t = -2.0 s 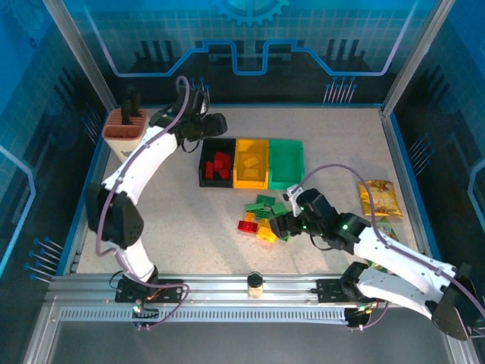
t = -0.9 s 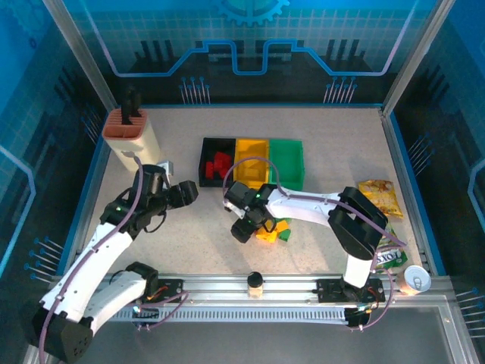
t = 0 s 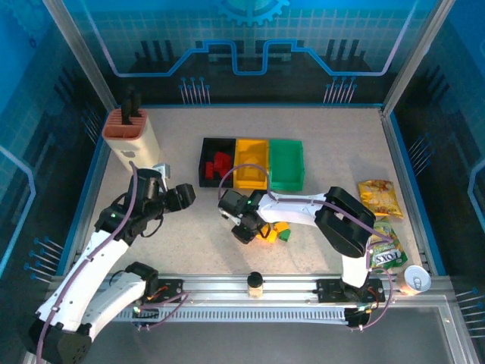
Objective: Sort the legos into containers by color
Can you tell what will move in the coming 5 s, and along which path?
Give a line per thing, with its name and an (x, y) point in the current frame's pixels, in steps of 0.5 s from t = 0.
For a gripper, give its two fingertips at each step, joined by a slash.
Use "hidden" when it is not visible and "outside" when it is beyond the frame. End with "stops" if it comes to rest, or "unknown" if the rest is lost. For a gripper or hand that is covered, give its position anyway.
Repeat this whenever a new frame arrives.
small rounded yellow lego: hidden hidden (246, 215) (246, 215) (246, 215) hidden hidden hidden hidden (242, 171) (242, 171)
robot's left gripper: (173, 196)/(191, 191) (169, 200)/(187, 196) (170, 208)/(187, 204) (174, 210)/(192, 206) (205, 215)/(225, 217) (229, 213)/(247, 215) (238, 215)/(249, 217) (245, 196)/(250, 196) (244, 160)/(249, 160) (235, 151)/(255, 152) (218, 162)/(238, 164)
robot's right gripper: (245, 237)/(250, 230) (219, 198)/(225, 192) (211, 168)/(217, 163) (208, 166)/(224, 153) (238, 170)/(257, 157) (272, 198)/(292, 189) (285, 208)/(306, 202) (285, 210)/(306, 204) (287, 213)/(307, 208) (278, 225)/(298, 215) (261, 239)/(277, 224)

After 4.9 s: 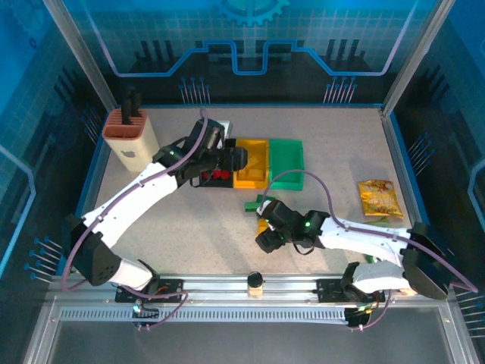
large yellow lego: hidden (266, 237) (266, 239) hidden (248, 172) (251, 168) hidden hidden hidden (255, 165) (255, 165)
robot's left gripper: (223, 155)/(243, 157) (199, 181)/(219, 182) (191, 194)/(211, 194) (186, 198)/(206, 197) (181, 212)/(200, 210) (181, 214)/(200, 212) (193, 215)/(212, 216) (223, 216)/(242, 221) (247, 220)/(265, 227) (255, 220)/(271, 226) (253, 221)/(262, 224)
robot's right gripper: (263, 239)/(279, 225) (258, 235)/(271, 222) (258, 234)/(264, 228) (244, 215)/(250, 209) (239, 168)/(246, 164) (239, 155)/(250, 150) (241, 157)/(261, 148) (260, 180)/(281, 171) (282, 198)/(303, 192) (291, 205)/(312, 201) (293, 208)/(314, 205)

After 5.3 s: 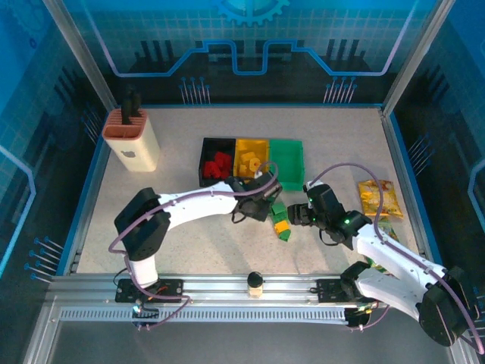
green lego brick: (278, 209) (278, 209) (278, 209) (278, 209) (278, 209) hidden hidden hidden hidden hidden (286, 170)
robot's left gripper: (253, 208)/(261, 211) (246, 163)/(254, 165) (240, 152)/(259, 154) (227, 168)/(247, 171) (206, 205)/(226, 207) (201, 213)/(220, 215) (200, 214)/(219, 215) (201, 214)/(220, 215) (203, 215)/(222, 217) (209, 220)/(228, 223) (225, 210)/(244, 214)
robot's right gripper: (293, 209)/(314, 206) (293, 213)/(313, 211) (293, 215)/(313, 212) (287, 221)/(306, 216) (273, 222)/(292, 215) (272, 205)/(286, 199) (270, 206)/(284, 201) (275, 211)/(285, 208) (279, 168)/(289, 165) (275, 166)/(294, 161) (283, 174)/(304, 169)

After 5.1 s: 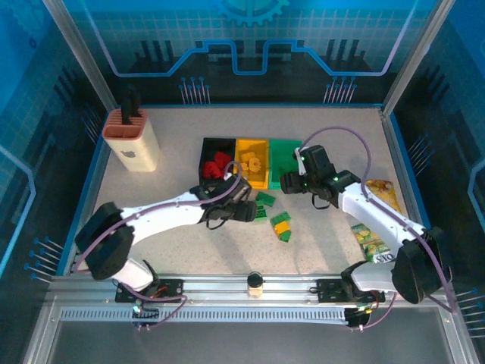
long green lego brick: (254, 206) hidden hidden hidden hidden hidden hidden hidden hidden hidden (281, 162)
studded green lego brick: (259, 215) (256, 217) (253, 218) (250, 220) stops
robot's left gripper: (231, 208)/(250, 211) (247, 199)/(266, 205) (245, 203)/(260, 209) (241, 208)/(247, 211) (237, 202)/(252, 208) (241, 198)/(253, 203) (248, 202)/(252, 204) (269, 179)/(274, 181) (273, 165)/(285, 169) (261, 160)/(282, 168) (223, 208)/(243, 214)
robot's right gripper: (286, 181)/(306, 177) (294, 200)/(314, 196) (295, 201)/(316, 198) (296, 203)/(315, 200) (296, 203)/(316, 201) (296, 203)/(316, 201) (296, 204)/(316, 202) (303, 202)/(323, 201) (310, 205)/(331, 204) (300, 210)/(320, 206) (273, 207)/(292, 198)

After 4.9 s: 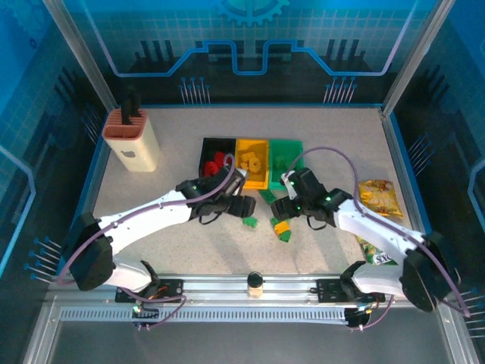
small square yellow lego: (244, 175) (244, 175) hidden hidden hidden hidden (264, 137) (264, 137) (264, 137) (264, 137) hidden
flat dark green lego: (268, 196) (268, 196) hidden hidden hidden hidden (293, 131) hidden hidden hidden (338, 145)
long yellow lego brick: (248, 156) (248, 156) hidden hidden hidden hidden (287, 127) hidden hidden hidden hidden
black plastic bin: (217, 162) (217, 162) (218, 159) (219, 155) (220, 152) (222, 150) (224, 148) (224, 148) (224, 148) (223, 148) (219, 151)
yellow plastic bin: (251, 164) (251, 164) (251, 163) (252, 161) (253, 160) (255, 158) (257, 157) (257, 156) (257, 156) (256, 157) (253, 159)
robot's left gripper: (230, 199)/(250, 205) (213, 219)/(233, 222) (208, 222)/(228, 225) (208, 222)/(227, 225) (209, 221)/(228, 224) (208, 220)/(228, 223) (213, 211)/(233, 214) (211, 209)/(232, 213) (211, 208)/(232, 212) (210, 207)/(231, 211) (203, 202)/(223, 205)
robot's right gripper: (277, 208)/(296, 200) (265, 203)/(282, 195) (262, 203)/(272, 198) (264, 204)/(270, 200) (273, 191)/(280, 188) (272, 192)/(279, 189) (290, 144)/(297, 143) (289, 143)/(299, 141) (285, 142)/(300, 139) (260, 146)/(275, 136) (246, 157)/(252, 151)

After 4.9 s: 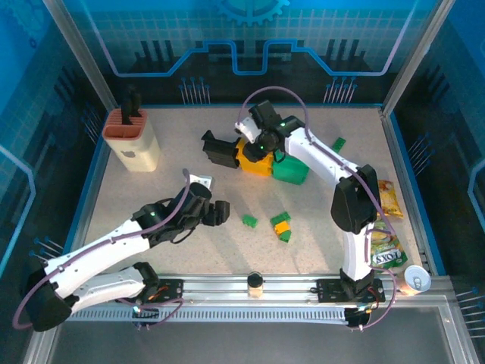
red lego brick: hidden hidden (214, 149) (218, 149) (226, 147) (233, 146) (232, 146) (221, 141) (210, 135) stops
small rounded yellow lego: hidden hidden hidden (253, 150) hidden hidden (259, 152) (248, 145) (237, 138) stops
large yellow lego: hidden hidden hidden (264, 157) hidden hidden (271, 158) (261, 150) (250, 142) stops
green lego brick: hidden hidden hidden hidden hidden hidden (291, 170) (282, 160) (272, 150) stops
long green lego brick: hidden hidden hidden hidden hidden hidden (300, 177) (291, 166) (281, 155) stops
black plastic bin: (221, 150) (212, 152) (212, 152) (217, 150) (225, 151) (231, 152) (230, 151) (220, 146) (210, 140) stops
yellow plastic bin: (255, 158) (246, 163) (246, 166) (250, 165) (255, 166) (259, 168) (258, 166) (247, 159) (237, 152) stops
green plastic bin: (291, 166) (282, 176) (280, 181) (283, 180) (287, 181) (289, 184) (287, 182) (277, 172) (268, 162) stops
robot's left gripper: (205, 203)/(225, 206) (199, 202)/(220, 204) (197, 206)/(217, 208) (197, 207)/(217, 210) (197, 207)/(217, 209) (195, 203)/(217, 205) (204, 183)/(226, 183) (202, 179)/(224, 179) (198, 178)/(220, 177) stops
robot's right gripper: (248, 155)/(255, 148) (239, 170)/(242, 165) (237, 172)/(240, 167) (235, 175)/(239, 169) (245, 188)/(248, 184) (244, 176)/(259, 162) (309, 183)/(327, 185) (293, 166)/(309, 168) (286, 136)/(304, 137) (280, 122)/(301, 125) (278, 121)/(299, 124)

